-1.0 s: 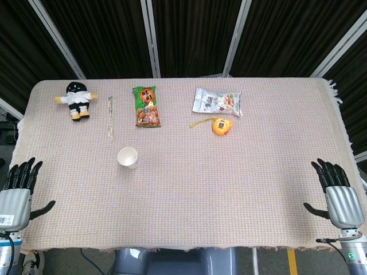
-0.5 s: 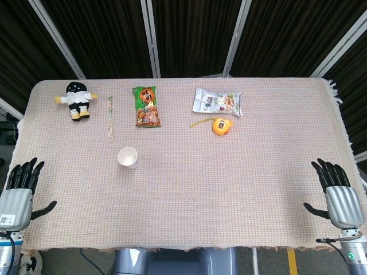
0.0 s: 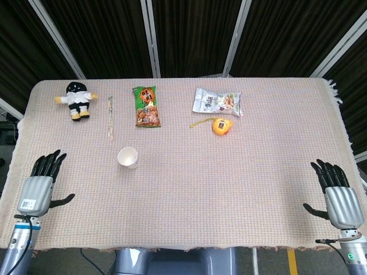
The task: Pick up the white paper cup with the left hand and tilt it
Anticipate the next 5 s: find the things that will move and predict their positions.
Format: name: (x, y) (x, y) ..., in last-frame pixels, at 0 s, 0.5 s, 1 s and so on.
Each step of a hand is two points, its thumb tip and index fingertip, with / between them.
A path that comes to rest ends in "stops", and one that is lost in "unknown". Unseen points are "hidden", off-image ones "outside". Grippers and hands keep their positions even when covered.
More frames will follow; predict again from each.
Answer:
white paper cup: (128, 158) (128, 158) (128, 158) (128, 158) (131, 160) (133, 167) (123, 171) (113, 169) (113, 169) (115, 170) (142, 167)
left robot hand: (74, 195)/(66, 154) (97, 179)/(96, 139) (119, 175)/(120, 143) (124, 171)/(126, 144) (130, 168)/(130, 149) (132, 173)/(132, 156) (119, 180)/(120, 160) (112, 183)/(113, 153) (116, 180)/(117, 159) (119, 176)/(119, 162) (147, 175)/(144, 160)

